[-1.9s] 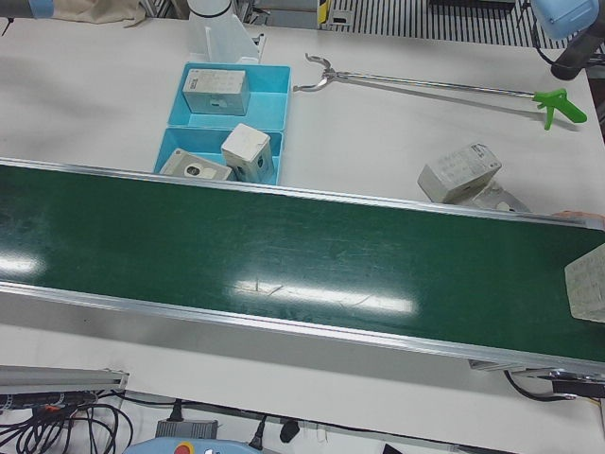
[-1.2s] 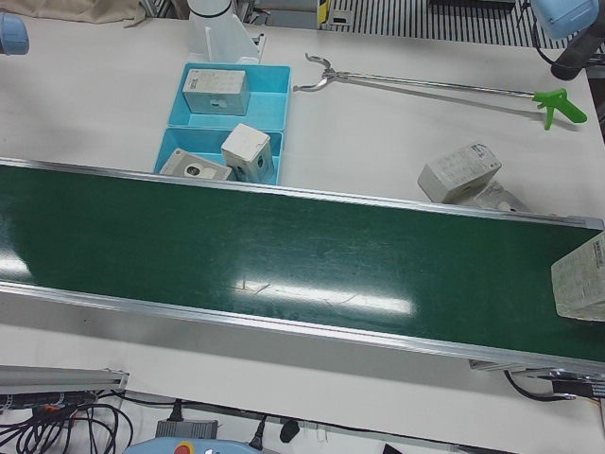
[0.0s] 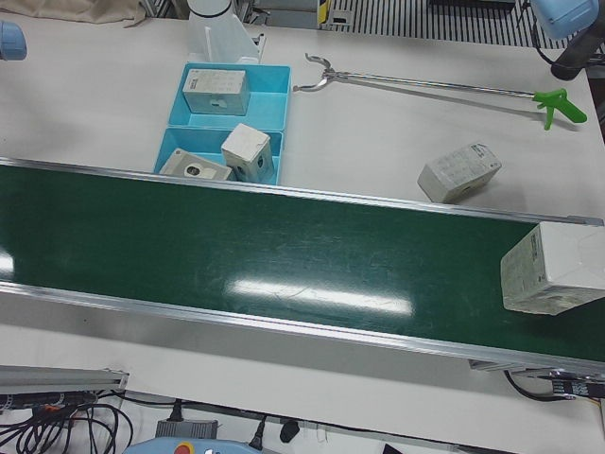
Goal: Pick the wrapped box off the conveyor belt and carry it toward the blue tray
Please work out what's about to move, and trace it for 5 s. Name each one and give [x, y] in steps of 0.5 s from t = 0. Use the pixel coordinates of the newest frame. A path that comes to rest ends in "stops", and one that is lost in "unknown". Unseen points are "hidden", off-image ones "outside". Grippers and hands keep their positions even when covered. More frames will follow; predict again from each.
plastic-wrapped white box: [560, 268] [541, 265] [522, 263] [504, 261] [488, 259] [468, 257] [446, 255] [419, 251] [394, 248] [372, 246] [351, 243]

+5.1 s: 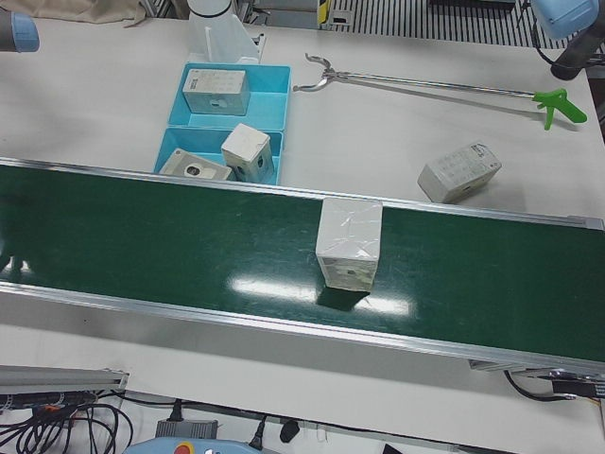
plastic-wrapped white box: [349, 243] [330, 241] [311, 239] [292, 237] [273, 235] [255, 233] [236, 231] [218, 229] [196, 226] [175, 224] [159, 222]

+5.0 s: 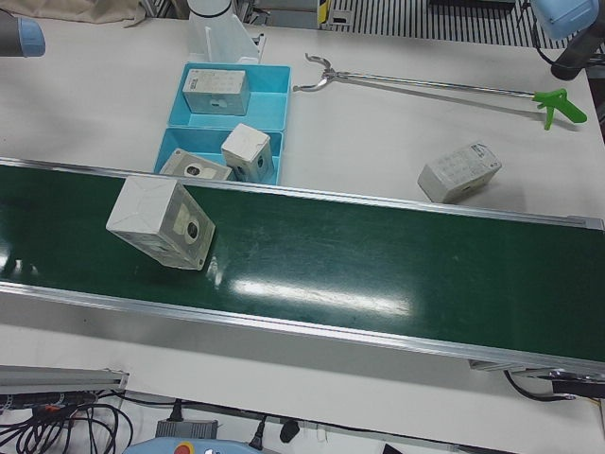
plastic-wrapped white box: [161, 222] [144, 220] [126, 218] [108, 216] [89, 214] [69, 212] [53, 210] [38, 208] [24, 205] [11, 203] [4, 198]

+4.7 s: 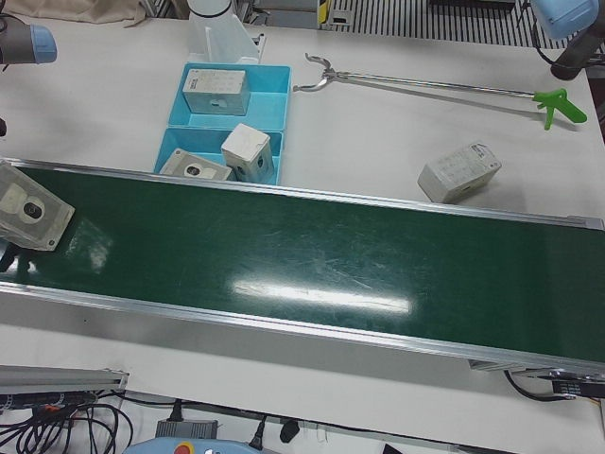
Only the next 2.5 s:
plastic-wrapped white box: [5, 202] [4, 194] [11, 182] [58, 158] [104, 135] [144, 114]

